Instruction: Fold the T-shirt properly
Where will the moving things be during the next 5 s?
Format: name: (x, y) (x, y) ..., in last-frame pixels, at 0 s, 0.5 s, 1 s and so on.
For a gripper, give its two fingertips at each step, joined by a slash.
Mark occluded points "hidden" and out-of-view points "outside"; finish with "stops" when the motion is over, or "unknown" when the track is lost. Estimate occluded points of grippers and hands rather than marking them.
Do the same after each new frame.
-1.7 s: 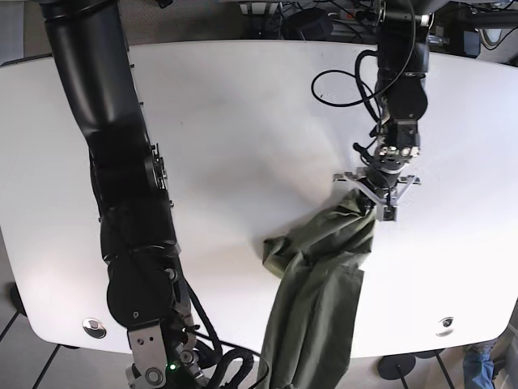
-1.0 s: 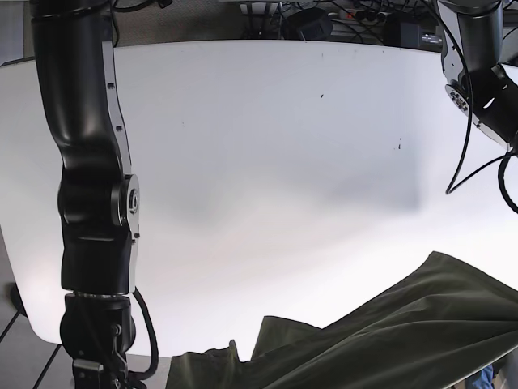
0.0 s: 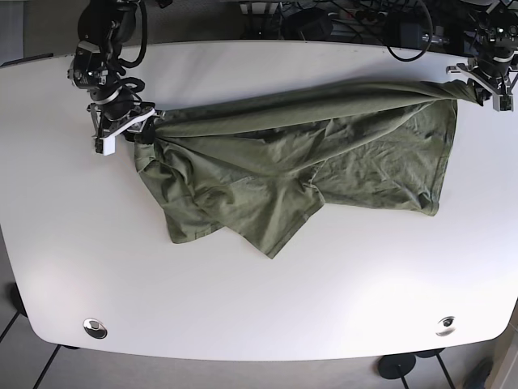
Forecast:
olive green T-shirt: (295, 154) (295, 154) (295, 154) (294, 152) (294, 153) (289, 172) (256, 230) (267, 310) (304, 323) (344, 270) (361, 231)
robot's left gripper: (486, 104)/(485, 104) (486, 103)/(485, 103) (483, 101)/(481, 101) (484, 102)/(483, 102) (480, 108)/(479, 108) (473, 173)/(471, 173) (429, 288)/(427, 288) outside (477, 313)/(475, 313) (462, 169)/(460, 169) (477, 97)/(475, 97)
robot's right gripper: (146, 144)/(135, 142) (205, 202)/(172, 209) (252, 235)/(222, 244) (286, 209)/(263, 217) (268, 225)/(266, 225) (152, 193)/(150, 194) (115, 282)/(113, 282) outside (69, 298)/(67, 297) (174, 206)/(153, 209) (223, 224)/(198, 227)

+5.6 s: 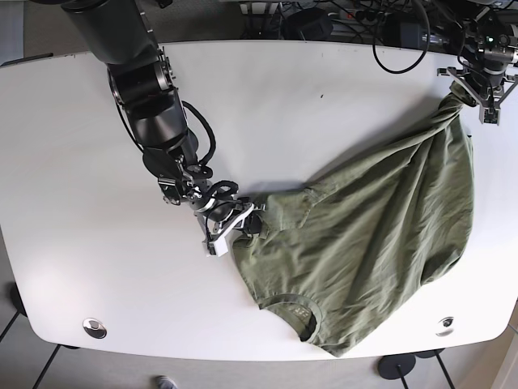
olive green T-shirt: (363, 233) (337, 257) (311, 281) (270, 317) (242, 300) (265, 204) (278, 165) (284, 160) stops
robot's left gripper: (480, 107)/(478, 107) (464, 175)/(462, 175) (430, 311)/(428, 310) outside (444, 339)/(442, 338) (438, 152)/(436, 151) (466, 105)/(459, 104) (487, 155)/(467, 153) (491, 164)/(471, 163) (515, 174)/(487, 191) (483, 173)/(457, 187)
robot's right gripper: (252, 229)/(249, 229) (158, 166)/(156, 166) (119, 259)/(116, 260) outside (103, 286)/(101, 286) (137, 126)/(135, 126) (150, 82)/(141, 83) (146, 204)/(115, 202) (172, 234)/(141, 235) (187, 230)/(185, 230) (187, 230)/(185, 230)

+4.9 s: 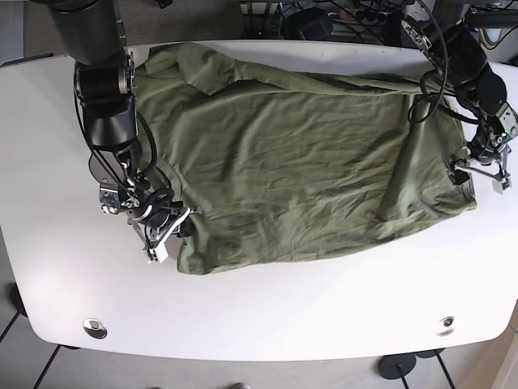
olive green T-shirt: (285, 160) (288, 159) (291, 159) (333, 274) (327, 315) (269, 223) (265, 181) (264, 170) (264, 170) (263, 170) (255, 161)
robot's left gripper: (487, 170)/(461, 185) (450, 186)/(449, 187) (465, 217)/(464, 217) (487, 381)/(486, 381) outside (450, 174)/(450, 174) (459, 143)/(458, 143) (499, 168)/(469, 163) (468, 150)/(443, 144) (446, 145)/(436, 143) (452, 136)/(443, 134)
robot's right gripper: (187, 230)/(185, 230) (187, 230)/(185, 230) (171, 233)/(169, 234) (123, 380)/(121, 380) (102, 382)/(100, 382) (121, 164)/(119, 165) (129, 115)/(126, 116) (135, 103)/(109, 107) (117, 89)/(92, 92) (152, 75)/(126, 77) (123, 66)/(115, 68)

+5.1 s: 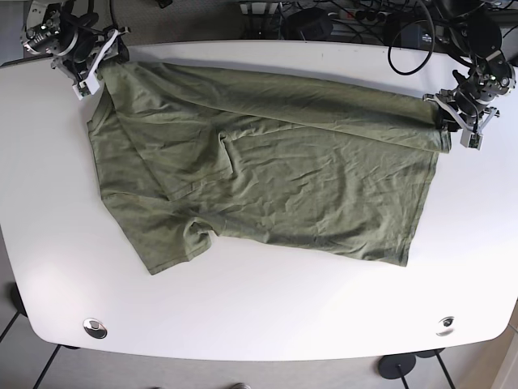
olive green T-shirt: (253, 160) (254, 159) (255, 159) (272, 162) (284, 143) (283, 136) (283, 136) (284, 136) (285, 136) (289, 147) (291, 146)
robot's left gripper: (452, 136)/(443, 134) (454, 135)/(445, 133) (455, 163)/(445, 161) (463, 125)/(454, 125) (481, 95)/(472, 95) (481, 153)/(471, 151) (479, 210)/(458, 205) (488, 231)/(461, 236) (463, 224)/(437, 229) (444, 239)/(444, 239) (471, 231)/(470, 231)
robot's right gripper: (125, 64)/(105, 71) (84, 58)/(58, 70) (127, 79)/(115, 82) (127, 95)/(117, 99) (137, 78)/(125, 84) (127, 151)/(115, 157) (171, 219)/(147, 224) (195, 206)/(183, 210) (193, 206)/(190, 207) (185, 224)/(183, 224) (150, 221)/(149, 222)

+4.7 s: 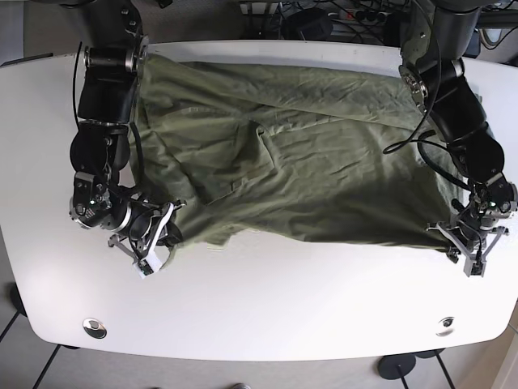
olive green T-shirt: (291, 154) (291, 141) (291, 128) (291, 123) (291, 123) (292, 123) (293, 123) (292, 124) (290, 125) (287, 134) (279, 144)
robot's left gripper: (455, 257)/(454, 257) (473, 202)/(473, 202) (473, 147)/(472, 147) (480, 154)/(464, 151) (461, 146)/(446, 143) (465, 143)/(450, 141) (465, 143)/(450, 141) (464, 138)/(449, 136) (464, 138)/(449, 136) (463, 139)/(449, 137) (493, 132)/(468, 136)
robot's right gripper: (177, 241)/(175, 242) (155, 183)/(153, 184) (154, 122)/(152, 123) (163, 117)/(132, 125) (167, 134)/(165, 134) (146, 101)/(140, 102) (156, 165)/(130, 164) (130, 169)/(127, 169) (153, 159)/(127, 165) (161, 160)/(151, 160) (150, 164)/(140, 164)

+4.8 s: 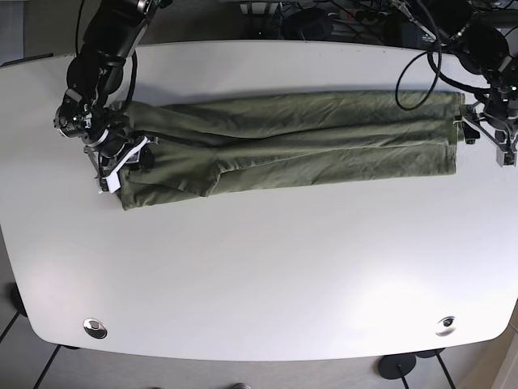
olive green T-shirt: (279, 144) (279, 144) (269, 145) (255, 146) (242, 147) (244, 147) (244, 147) (244, 147) (244, 147) (244, 147) (251, 149)
robot's left gripper: (500, 141)/(473, 143) (477, 120)/(456, 127) (447, 131)/(444, 132) (373, 151)/(369, 149) (316, 158)/(299, 149) (323, 167)/(307, 159) (321, 164)/(316, 162) (318, 180)/(313, 178) (372, 140)/(367, 139) (374, 143)/(369, 142) (357, 140)/(353, 139)
robot's right gripper: (149, 165)/(140, 166) (150, 164)/(141, 164) (150, 164)/(141, 164) (151, 164)/(141, 164) (151, 164)/(141, 164) (155, 164)/(145, 164) (156, 164)/(146, 164) (154, 169)/(144, 170) (121, 168)/(95, 159) (173, 161)/(153, 158) (149, 168)/(146, 169)

